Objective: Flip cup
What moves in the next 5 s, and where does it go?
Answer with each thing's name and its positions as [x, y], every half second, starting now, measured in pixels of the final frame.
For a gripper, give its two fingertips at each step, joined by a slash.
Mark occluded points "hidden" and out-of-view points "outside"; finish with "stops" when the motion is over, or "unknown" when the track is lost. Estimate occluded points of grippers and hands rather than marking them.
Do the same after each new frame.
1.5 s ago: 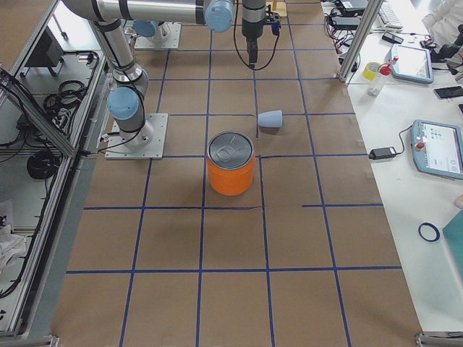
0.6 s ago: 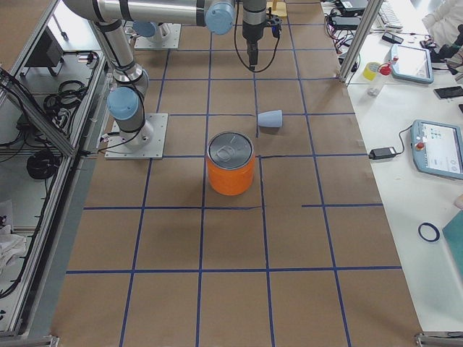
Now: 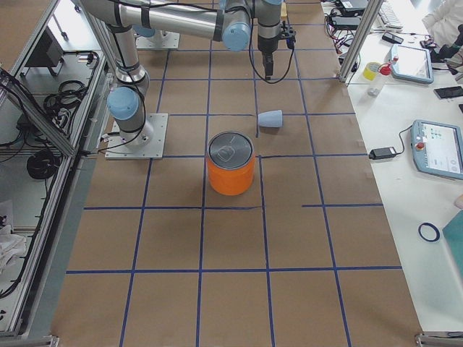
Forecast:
light blue cup: [270, 119] [270, 119] [270, 119] [270, 119] [270, 119] [270, 119] [270, 119] [270, 119] [269, 114] [268, 105] [261, 86]
robot's right gripper: [266, 66]/[268, 80] [278, 89]/[279, 104] [278, 103]/[279, 118] [276, 112]/[277, 126] [277, 115]/[277, 129] [277, 116]/[277, 131] [276, 118]/[277, 130] [275, 122]/[276, 128] [273, 121]/[273, 125] [273, 106]/[274, 110] [266, 86]/[268, 90]

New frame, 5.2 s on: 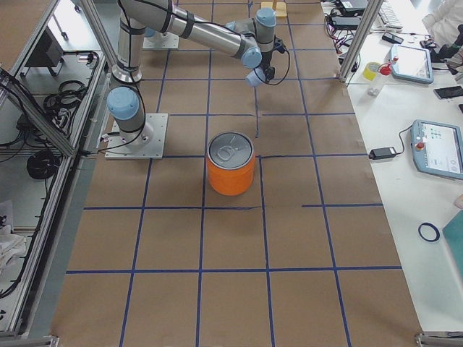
light blue cup: [257, 76] [255, 73] [253, 69] [253, 68] stops
robot's right gripper: [260, 77]/[263, 81] [255, 74]/[259, 76] [253, 72]/[258, 74] [251, 73]/[256, 73] [250, 68]/[255, 68] [252, 65]/[257, 65] [251, 65]/[256, 65] [251, 67]/[256, 66] [251, 67]/[255, 67] [250, 68]/[256, 67] [246, 66]/[262, 65]

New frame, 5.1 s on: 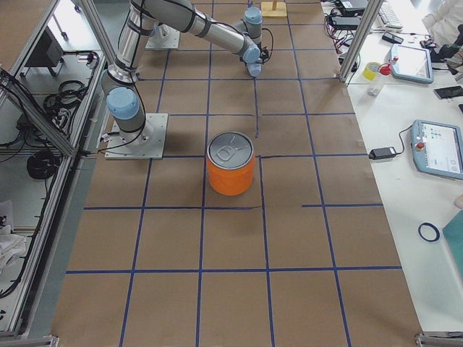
robot's left gripper: outside outside outside outside outside [255, 1]/[256, 9] [263, 22]/[264, 29] [261, 37]/[264, 40] [263, 50]/[266, 49] [260, 58]/[263, 56] [259, 60]/[262, 59]
robot's right gripper: [247, 66]/[262, 65] [249, 68]/[264, 67] [250, 67]/[266, 66] [250, 65]/[266, 66] [251, 63]/[269, 66] [250, 61]/[269, 66] [240, 50]/[257, 60] [235, 39]/[247, 52] [246, 33]/[251, 47] [250, 36]/[250, 50] [249, 37]/[249, 52]

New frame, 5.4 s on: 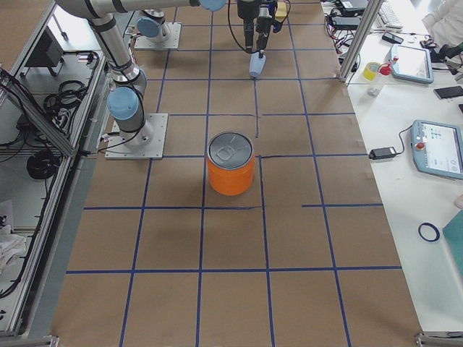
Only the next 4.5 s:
light blue cup: [257, 64] [262, 57] [270, 41] [279, 24] [278, 25] [277, 27] stops
robot's left gripper: [261, 59]/[262, 59] [272, 47]/[273, 47] [283, 29]/[283, 29] [282, 24]/[283, 24] [281, 26]/[281, 27] [280, 27]/[281, 27] [279, 27]/[280, 29] [279, 16]/[282, 25] [266, 2]/[267, 11] outside

